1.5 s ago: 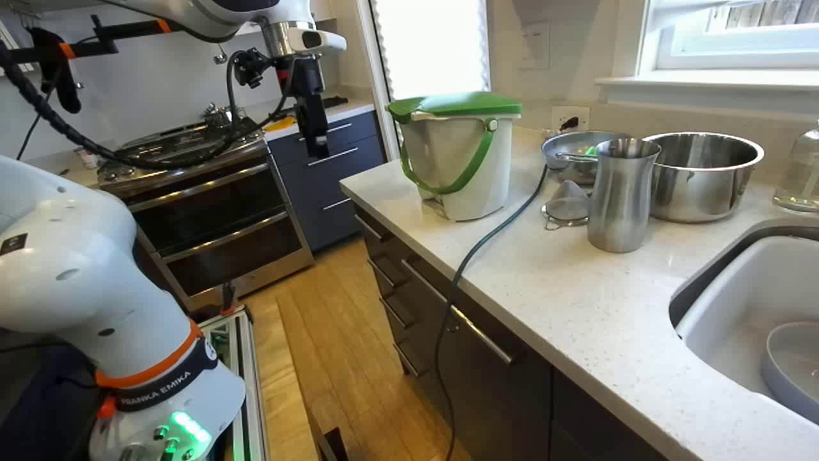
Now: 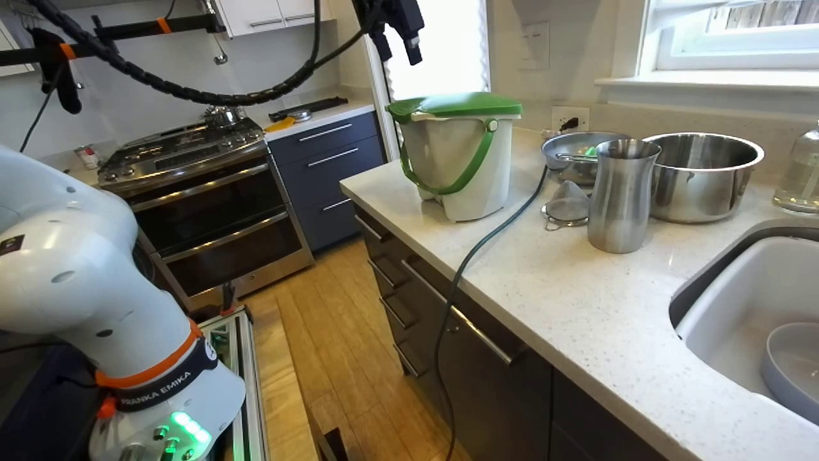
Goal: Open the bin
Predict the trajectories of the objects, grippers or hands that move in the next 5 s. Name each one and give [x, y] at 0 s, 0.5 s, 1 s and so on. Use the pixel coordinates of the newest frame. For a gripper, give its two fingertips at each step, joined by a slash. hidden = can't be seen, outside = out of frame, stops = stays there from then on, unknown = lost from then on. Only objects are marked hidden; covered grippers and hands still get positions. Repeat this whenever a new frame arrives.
green bin lid: [456, 105] [456, 105] [456, 105] [456, 105] [456, 105] [456, 105] [456, 105] [456, 105] [454, 103] [443, 89] [423, 70]
gripper: [415, 64]/[388, 61] [439, 66]/[407, 59] [455, 72]/[424, 57] [476, 104]/[450, 72] [495, 112]/[474, 74] [504, 118]/[486, 78] [505, 120]/[490, 78] [508, 116]/[495, 73] [508, 112]/[497, 66] [497, 90]/[486, 42] [477, 53]/[464, 0]

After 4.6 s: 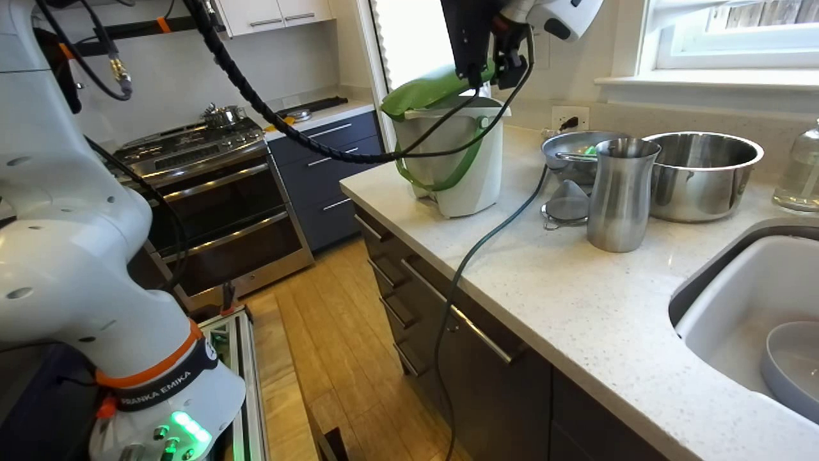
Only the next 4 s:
green bin lid: [440, 86] [419, 66] [405, 57] [394, 50] [382, 48] [371, 46] stops
white bin with green handle: [452, 156] [445, 155] [441, 155] [437, 155] stops
gripper: [494, 84]/[482, 36] [470, 48]/outside [437, 41]/outside [413, 22]/outside [391, 10]/outside [374, 7]/outside [382, 3]/outside outside outside

